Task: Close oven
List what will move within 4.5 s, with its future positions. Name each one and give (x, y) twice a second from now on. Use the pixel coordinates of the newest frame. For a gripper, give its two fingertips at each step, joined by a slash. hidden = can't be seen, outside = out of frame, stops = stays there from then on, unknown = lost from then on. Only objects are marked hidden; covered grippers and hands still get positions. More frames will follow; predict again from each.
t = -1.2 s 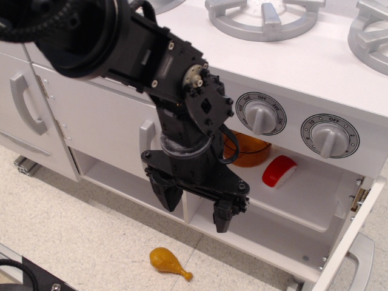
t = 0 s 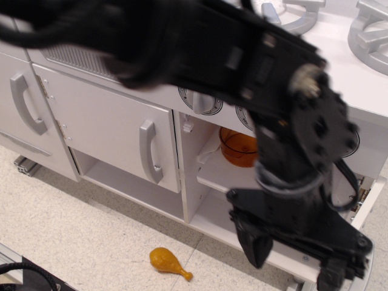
white oven door with window: (344, 255) (341, 254) (337, 253) (322, 253) (274, 251) (256, 247) (256, 246) (255, 242) (256, 230) (264, 208)
black robot gripper: (258, 268)/(326, 290) (247, 273)/(313, 290) (236, 278)/(300, 290) (220, 273)/(278, 290) (189, 228)/(240, 253) (172, 210)/(224, 236) (181, 255)/(233, 273) (190, 259)/(239, 276) (196, 230)/(244, 246) (203, 201)/(251, 212)

